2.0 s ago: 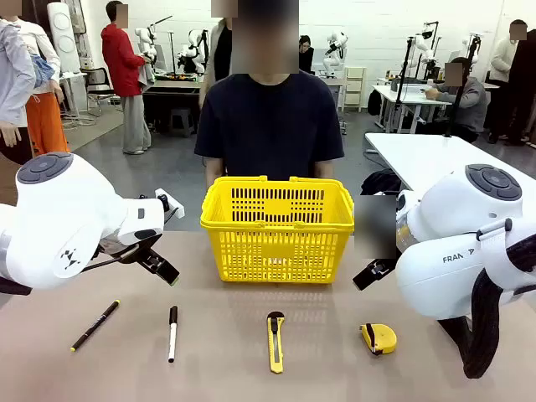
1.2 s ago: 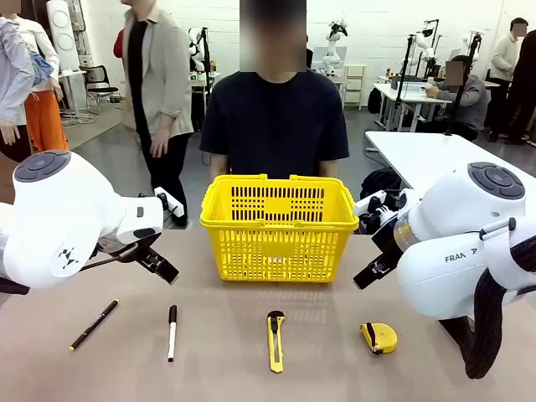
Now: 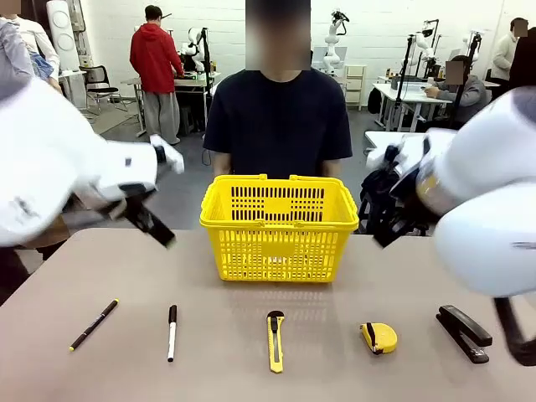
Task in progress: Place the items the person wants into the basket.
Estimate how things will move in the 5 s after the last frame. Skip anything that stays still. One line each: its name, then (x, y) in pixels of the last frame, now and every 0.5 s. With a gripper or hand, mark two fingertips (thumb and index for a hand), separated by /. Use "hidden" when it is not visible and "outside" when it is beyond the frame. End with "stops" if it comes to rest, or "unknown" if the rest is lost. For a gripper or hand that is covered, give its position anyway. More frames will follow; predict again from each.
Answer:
person's hand: outside outside outside outside outside outside outside (309, 146)/(300, 143) (295, 152)/(288, 157) (273, 207)/(271, 227) (265, 235)/(269, 261)
robot's left gripper: (170, 242)/(142, 218) (142, 141)/(108, 108) (143, 141)/(109, 108) (35, 113)/(32, 107) outside outside outside stops
robot's right gripper: (410, 216)/(378, 240) (485, 105)/(435, 144) (485, 104)/(435, 142) outside outside outside outside outside stops

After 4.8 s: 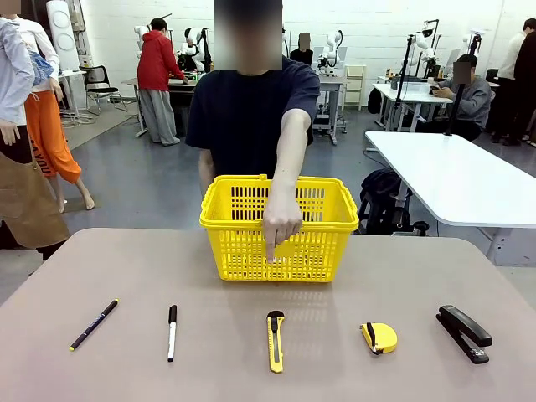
person's hand: (265, 236)/(270, 261) (265, 234)/(269, 260) (270, 228)/(273, 254) (276, 222)/(276, 248) (279, 219)/(278, 245) (278, 217)/(278, 245) (278, 216)/(278, 244) (279, 215)/(279, 243) (279, 205)/(281, 232) (280, 194)/(283, 218) (290, 167)/(292, 184)
robot's left gripper: outside outside (107, 156)/(88, 130) (201, 247)/(163, 232) (209, 278)/(165, 264) (210, 279)/(166, 266) (245, 322)/(200, 304) (265, 341)/(217, 334) (284, 341)/(237, 344) (296, 336)/(252, 339) (293, 344)/(256, 345)

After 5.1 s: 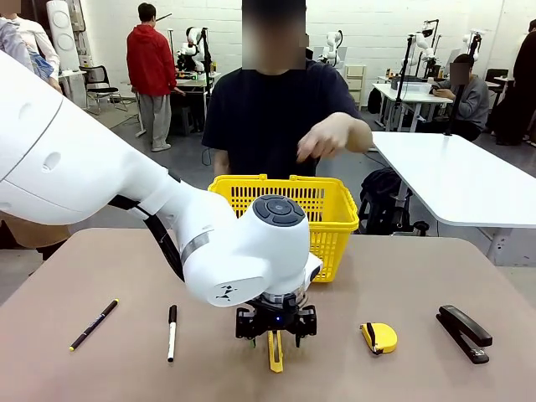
yellow utility knife: (276, 342) (276, 342) (276, 342) (293, 314) (273, 203) (273, 159) (265, 178) (262, 202) (259, 227) (260, 229) (260, 234)
robot's left gripper: (288, 346)/(263, 346) (284, 344)/(269, 344) (282, 345)/(271, 345) (302, 323)/(289, 320) (274, 208)/(261, 203) (273, 163)/(264, 158) (266, 182)/(257, 177) (259, 211)/(251, 207) (258, 231)/(250, 227) stops

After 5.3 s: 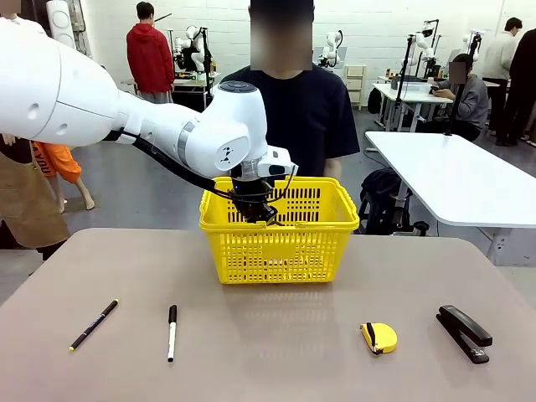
yellow utility knife: (260, 237) (265, 250) (269, 263) stops
robot's left gripper: (259, 233)/(252, 229) (268, 235)/(245, 219) (269, 232)/(246, 216) (271, 189)/(240, 176) (204, 198)/(162, 185) (186, 214)/(143, 200) (187, 214)/(145, 199) (164, 198)/(133, 179) (164, 198)/(133, 179) (150, 193)/(124, 171) (162, 200)/(131, 181)

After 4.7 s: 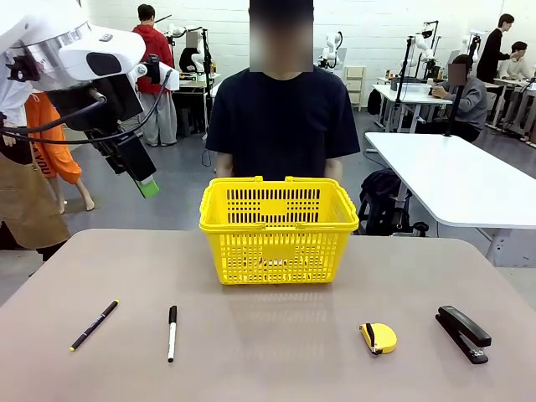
person's hand: outside outside outside outside outside outside (385, 166)/(403, 163) (369, 235)/(383, 255) (362, 250)/(375, 277) (359, 248)/(373, 274) (357, 246)/(372, 272)
robot's left gripper: (151, 194)/(125, 172) (163, 201)/(132, 181) (109, 154)/(92, 139) outside outside outside stops
robot's right gripper: outside outside outside outside outside outside outside outside outside outside (458, 285)/(414, 295)

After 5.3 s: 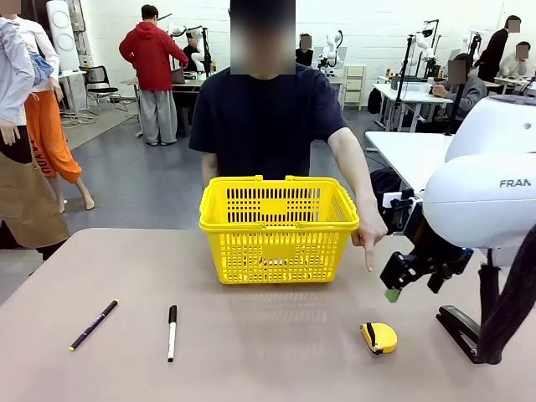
yellow tape measure: (379, 338) (379, 338) (379, 338) (379, 338) (380, 338) (374, 335) (367, 331) (367, 330) (364, 322) (355, 294) (340, 251)
person's hand: (355, 245)/(370, 271) (359, 246)/(373, 272) (361, 247)/(374, 273) (358, 247)/(371, 274) (356, 235)/(364, 250) outside outside outside outside outside outside
robot's right gripper: (431, 291)/(390, 299) (417, 286)/(378, 292) (417, 291)/(378, 298) (404, 325)/(367, 335) (402, 347)/(365, 360) (386, 354)/(377, 357) (384, 349)/(377, 352) (381, 349)/(380, 350) (371, 333)/(370, 334) (371, 298)/(369, 299) (348, 246)/(346, 247)

